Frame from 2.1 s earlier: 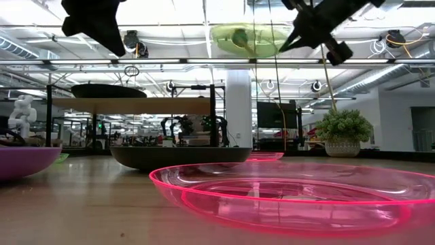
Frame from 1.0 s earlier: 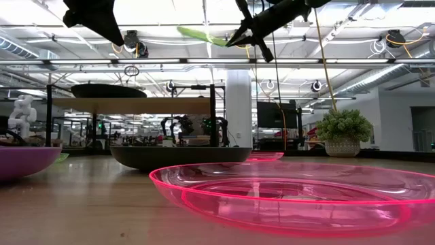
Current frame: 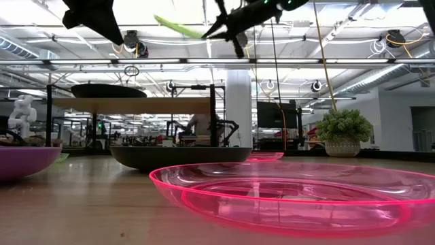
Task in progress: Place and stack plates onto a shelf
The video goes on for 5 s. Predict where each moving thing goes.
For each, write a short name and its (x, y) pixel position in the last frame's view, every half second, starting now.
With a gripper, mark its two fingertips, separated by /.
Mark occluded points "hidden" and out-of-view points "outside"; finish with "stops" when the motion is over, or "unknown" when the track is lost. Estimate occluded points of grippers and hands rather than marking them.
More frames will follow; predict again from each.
translucent green plate: (180, 28) (176, 60) (178, 80) (181, 86) (181, 88) (179, 93) (176, 97) stops
robot's left gripper: (122, 45)/(122, 45) (122, 45)/(122, 44) (122, 45)/(122, 45) (122, 45)/(122, 45) (122, 45)/(122, 45) (122, 45)/(122, 45) (122, 45)/(122, 45) (124, 45)/(124, 45) (148, 67)/(148, 67) (153, 91)/(153, 91) (159, 91)/(159, 92)
robot's right gripper: (202, 40)/(202, 40) (197, 71)/(197, 71) (204, 84)/(204, 84) (207, 89)/(207, 89) (206, 89)/(206, 89) (205, 96)/(205, 96) (204, 94)/(205, 96) (205, 84)/(207, 87) (222, 51)/(224, 53) (237, 47)/(238, 49) (243, 52)/(245, 54)

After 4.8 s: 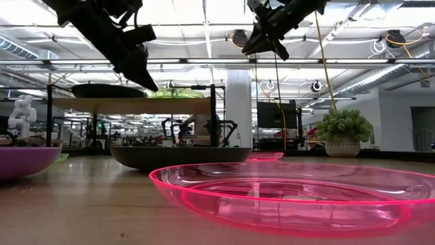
robot's left gripper: (157, 90)/(158, 90) (164, 91)/(164, 91) (176, 95)/(176, 95) (176, 90)/(176, 90) (176, 92)/(176, 92) (179, 83)/(179, 82) (162, 93)/(163, 93) (149, 96)/(149, 96) (125, 101)/(125, 100) (55, 112)/(50, 109) (52, 122)/(29, 116)
robot's right gripper: (242, 52)/(244, 54) (243, 52)/(245, 54) (243, 52)/(245, 54) (243, 52)/(245, 54) (244, 53)/(246, 55) (246, 55)/(247, 57) (248, 57)/(249, 59) (252, 72)/(254, 74) (264, 79)/(266, 83) (268, 76)/(270, 80) (268, 76)/(270, 80)

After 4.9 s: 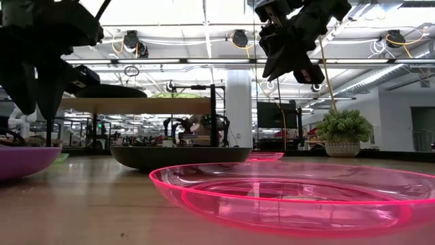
purple plate: (14, 163) (14, 162) (14, 161) (21, 155) (46, 121) (72, 87) (106, 61) (145, 50) (150, 48) (140, 51) (128, 59)
robot's left gripper: (49, 119)/(29, 114) (50, 143)/(24, 140) (34, 165)/(14, 165) (27, 161)/(25, 161) (39, 146)/(38, 146) (85, 110)/(84, 109) (124, 70)/(124, 69) (125, 60)/(126, 60) (126, 47)/(127, 46) (114, 47)/(114, 47) (99, 52)/(100, 52)
robot's right gripper: (268, 76)/(270, 80) (267, 77)/(270, 81) (267, 78)/(270, 81) (265, 82)/(268, 85) (263, 88)/(266, 91) stops

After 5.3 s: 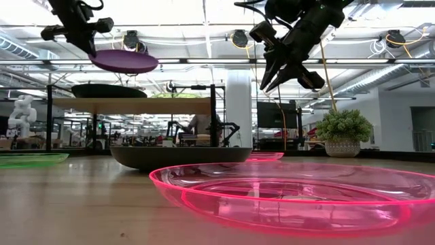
purple plate: (124, 61) (116, 67) (114, 74) (113, 82) (111, 86) stops
robot's left gripper: (95, 55)/(95, 55) (86, 62)/(86, 62) (88, 68)/(88, 68) (80, 80)/(81, 80) (78, 83)/(80, 82) (76, 83)/(79, 82) (72, 83)/(83, 81) (77, 82)/(79, 81) (97, 75)/(97, 75) (93, 87)/(93, 87) (95, 83)/(95, 83)

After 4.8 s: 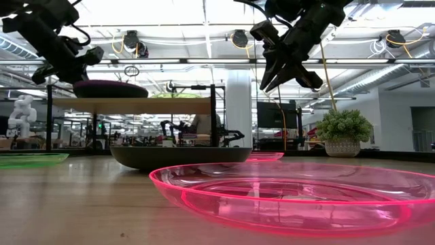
robot's left gripper: (92, 89)/(92, 89) (89, 86)/(89, 86) (86, 85)/(86, 85) (104, 67)/(104, 66) (114, 40)/(114, 40) (116, 37)/(116, 35) stops
robot's right gripper: (264, 88)/(266, 91) (264, 88)/(266, 91) (264, 88)/(267, 91) (274, 111)/(277, 113) (280, 133)/(288, 138) (285, 139)/(293, 144) (289, 145)/(297, 149) (282, 147)/(290, 152) (283, 151)/(291, 155) (273, 153)/(280, 158) (275, 155)/(278, 157)

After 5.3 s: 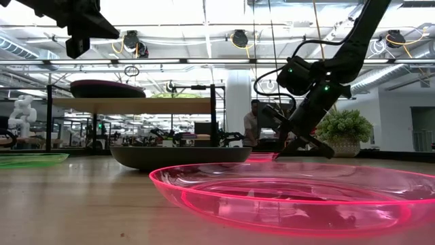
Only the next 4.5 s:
translucent pink plate: (251, 157) (243, 135) (250, 105) (256, 75) (255, 42) (244, 15) (223, 10) (201, 14) (186, 35) (179, 63)
robot's left gripper: (119, 37)/(119, 35) (119, 38)/(119, 35) (120, 41)/(121, 39) (123, 45)/(123, 43) (122, 44)/(122, 42) (123, 44)/(123, 41) (125, 40)/(125, 38) (121, 35)/(121, 32) stops
robot's right gripper: (276, 156)/(276, 156) (271, 134)/(271, 134) (282, 111)/(282, 111) (282, 81)/(282, 81) (275, 53)/(275, 53) (265, 24)/(265, 24) (242, 24)/(242, 24) (218, 26)/(218, 26) (206, 48)/(206, 48) (200, 79)/(200, 79)

